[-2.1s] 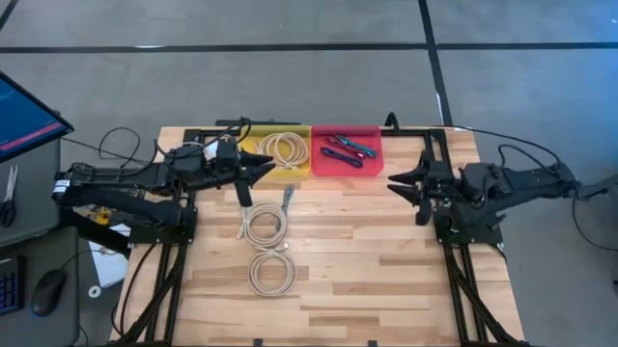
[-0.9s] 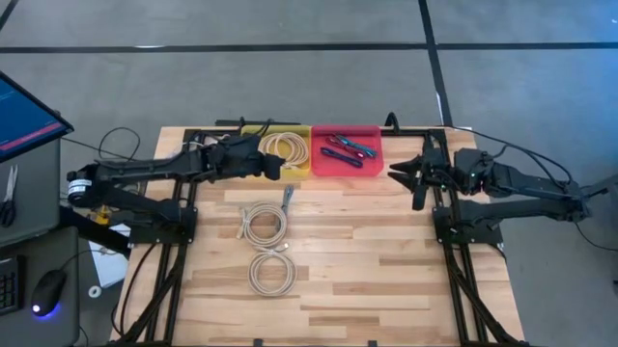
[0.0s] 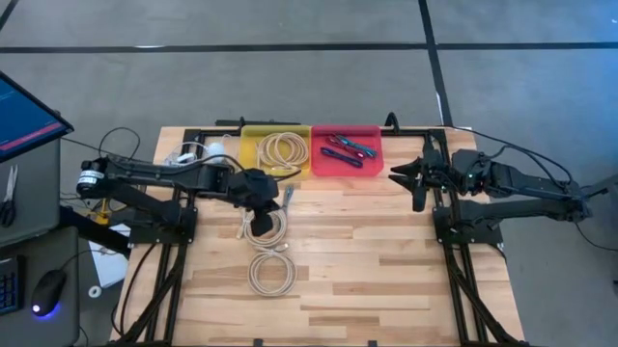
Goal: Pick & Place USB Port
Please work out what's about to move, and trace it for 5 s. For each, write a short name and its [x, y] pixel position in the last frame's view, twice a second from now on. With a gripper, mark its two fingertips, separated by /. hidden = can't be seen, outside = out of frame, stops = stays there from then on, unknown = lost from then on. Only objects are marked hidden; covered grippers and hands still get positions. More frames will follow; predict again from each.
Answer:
beige coiled cable: [264, 225] [264, 225] [264, 225] [263, 225] [262, 227] [261, 228] [268, 224] [287, 212] [283, 178] [274, 140] [270, 125]
robot's left gripper: [279, 207]/[279, 208] [265, 204]/[266, 211] [256, 200]/[260, 213] [254, 204]/[258, 216] [249, 208]/[254, 218] [250, 212]/[254, 217] [257, 214]/[258, 215] [279, 198]/[280, 200] [285, 156]/[287, 158] [263, 122]/[265, 123] [250, 110]/[252, 111]

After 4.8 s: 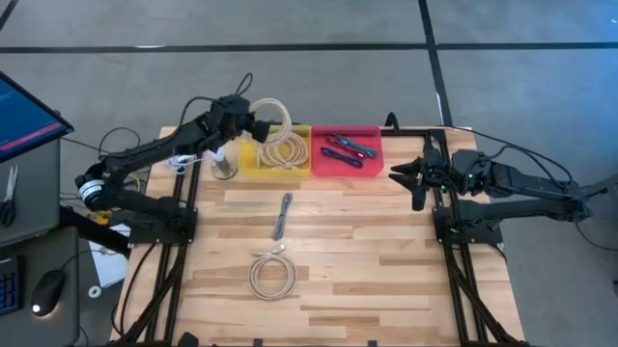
beige coiled cable: [268, 122] [272, 130] [273, 138] [275, 145] stops
robot's left gripper: [252, 112]/[254, 113] [258, 122]/[259, 123] [261, 131]/[263, 132] [266, 134]/[273, 138] [277, 138]/[281, 142] [284, 159]/[285, 163] [292, 158]/[293, 161] [289, 156]/[289, 156] [293, 172]/[293, 172] [284, 195]/[284, 195] [280, 200]/[287, 204]

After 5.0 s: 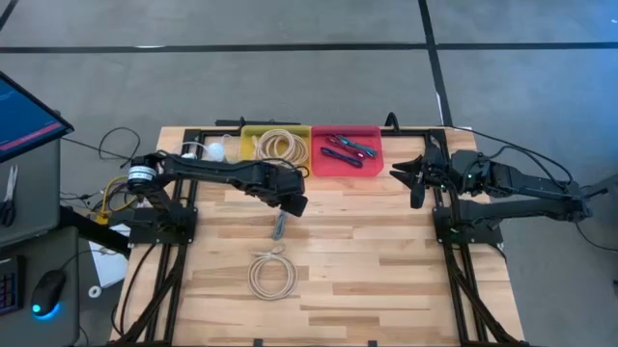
gray bundled USB cable: [282, 216] [282, 216] [282, 216] [281, 217] [283, 215] [285, 209] [293, 188] [301, 168] [314, 145] [322, 141] [326, 139]
robot's left gripper: [280, 200]/[287, 204] [278, 205]/[289, 211] [287, 205]/[298, 210] [282, 210]/[293, 214] [288, 210]/[289, 210] [292, 199]/[293, 199] [282, 165]/[282, 165] [299, 150]/[299, 150] [320, 137]/[320, 137] [327, 133]/[327, 133] [333, 131]/[333, 131]

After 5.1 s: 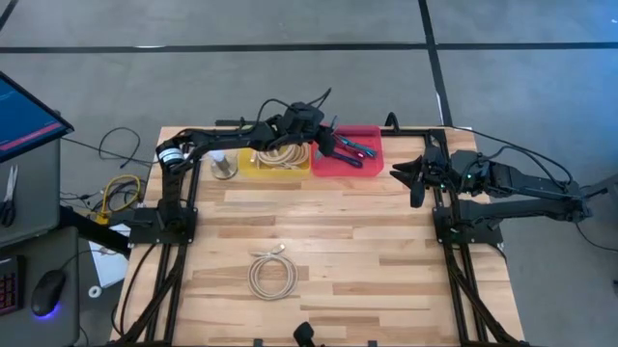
gray bundled USB cable: [326, 139] [327, 140] [330, 145] [335, 150] stops
robot's left gripper: [332, 130]/[332, 130] [333, 134]/[333, 134] [332, 133]/[334, 134] [336, 141]/[336, 141] [326, 164]/[326, 164] [275, 203]/[275, 203] [270, 243]/[271, 247] [262, 249]/[264, 263] [272, 247]/[274, 259] [270, 252]/[271, 263] [269, 256]/[270, 260]

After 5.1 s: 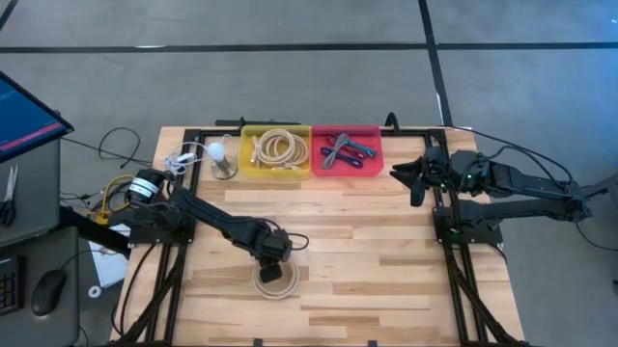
beige coiled cable: [276, 275] [286, 241] [291, 171] [285, 140] [284, 141] [284, 146] stops
robot's left gripper: [270, 256]/[271, 260] [280, 226]/[282, 229] [276, 154]/[279, 155] [268, 132]/[270, 132] [269, 135]/[271, 135] [269, 141]/[275, 142] [279, 136]/[286, 141] [274, 147]/[277, 154] [263, 166]/[264, 172] [237, 170]/[237, 173] [242, 178]/[242, 178]
robot's right gripper: [390, 172]/[392, 167] [390, 172]/[392, 167] [390, 171]/[392, 167] [390, 171]/[392, 167] [390, 173]/[392, 168] [390, 174]/[393, 169] [390, 175]/[393, 170] [399, 174]/[400, 168] [423, 174]/[421, 168] [432, 173]/[431, 168] [432, 173]/[430, 168]

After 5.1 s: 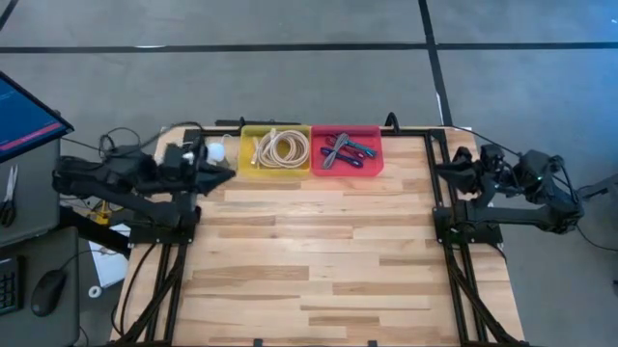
robot's left gripper: [236, 174]/[236, 174] [209, 166]/[209, 166] [198, 169]/[198, 169] [193, 170]/[193, 170] [203, 174]/[203, 174] [202, 173]/[202, 174] [213, 178]/[213, 178] [230, 188]/[230, 189] [240, 193]/[240, 193] stops
robot's right gripper: [433, 172]/[430, 167] [435, 170]/[433, 164] [435, 168]/[434, 162] [433, 167]/[432, 161] [433, 164]/[433, 159] [439, 167]/[439, 162] [430, 170]/[430, 165] [401, 180]/[402, 175] [390, 187]/[391, 182] stops

